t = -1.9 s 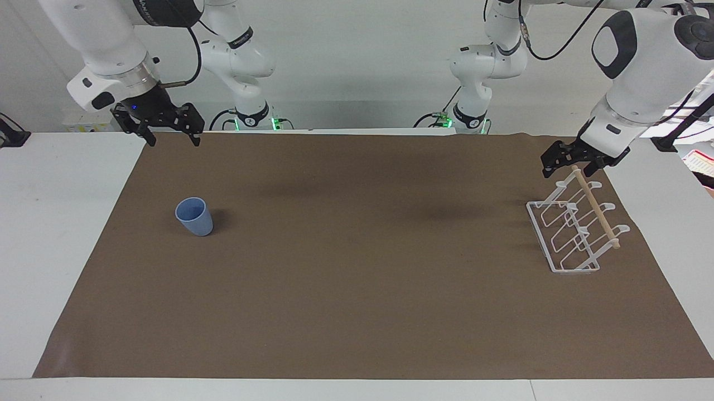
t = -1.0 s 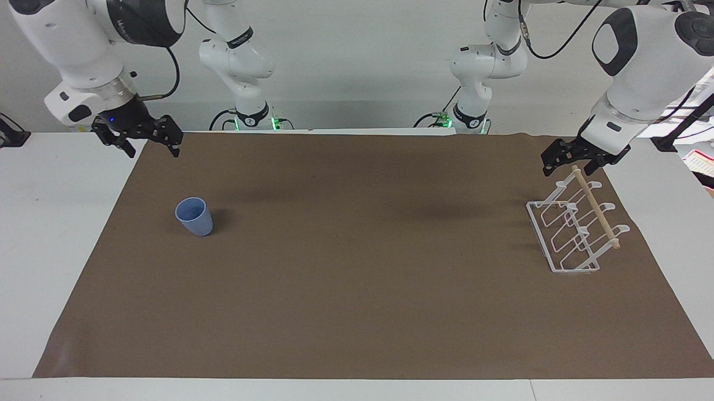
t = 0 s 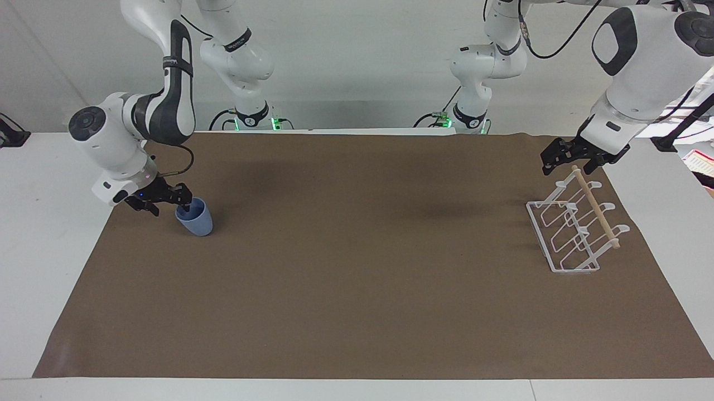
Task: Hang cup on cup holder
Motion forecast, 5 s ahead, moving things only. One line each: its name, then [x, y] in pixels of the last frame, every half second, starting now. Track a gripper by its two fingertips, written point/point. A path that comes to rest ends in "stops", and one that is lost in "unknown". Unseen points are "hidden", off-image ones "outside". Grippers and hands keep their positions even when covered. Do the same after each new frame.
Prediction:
blue cup: [194, 216] [194, 214] [201, 206] [239, 177] [308, 149] [371, 140] [407, 138] [422, 145] [432, 163] stops
left gripper: [157, 215]/[189, 211] [173, 214]/[189, 210] [190, 208]/[195, 203] [225, 180]/[229, 173] [292, 155]/[295, 148] [353, 146]/[356, 139] [388, 142]/[392, 136] [404, 144]/[406, 139] [417, 155]/[420, 152] stops
right gripper: [546, 175]/[586, 174] [546, 175]/[586, 174] [546, 174]/[586, 173] [546, 169]/[582, 167] [537, 168]/[551, 162] [525, 156]/[532, 150] [524, 120]/[527, 103] [512, 100]/[510, 71] [468, 123]/[469, 98] [462, 146]/[461, 123] [455, 173]/[458, 148]

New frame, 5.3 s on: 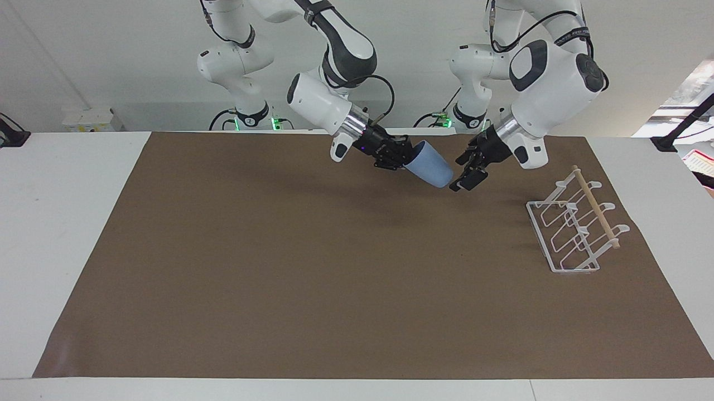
blue cup: [428, 165] [426, 165] [423, 165] [429, 168] [451, 176] [526, 194] [579, 204] [598, 218] [598, 226] [586, 231] [570, 239]
left gripper: [414, 159]/[417, 155] [412, 160]/[415, 155] [409, 163]/[416, 152] [377, 175]/[391, 158] [310, 191]/[333, 175] [200, 202]/[231, 190] [135, 150]/[182, 145] [142, 145]/[188, 141] [147, 147]/[193, 142] [143, 145]/[189, 141] [139, 144]/[185, 140]
right gripper: [452, 188]/[457, 162] [435, 192]/[447, 164] [430, 189]/[443, 164] [436, 192]/[447, 167] [460, 199]/[468, 172] [541, 212]/[539, 183] [591, 218]/[598, 185] [612, 234]/[615, 200] [613, 241]/[613, 208] [609, 241]/[602, 207] [607, 241]/[591, 206]

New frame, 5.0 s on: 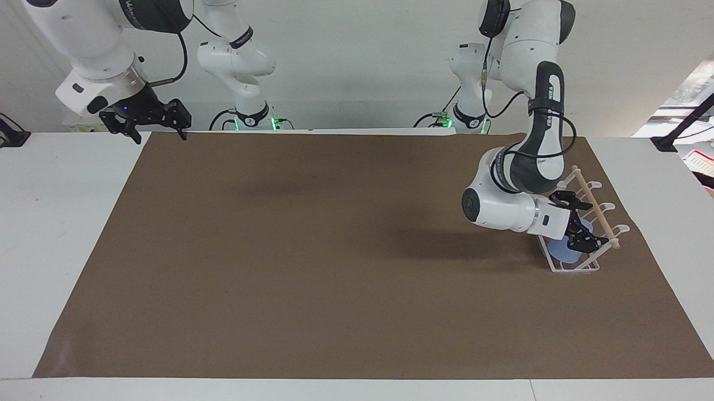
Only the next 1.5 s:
right gripper: [607, 241]/[591, 206] [579, 230]/[578, 203] [554, 211]/[557, 201] [549, 196]/[546, 187]

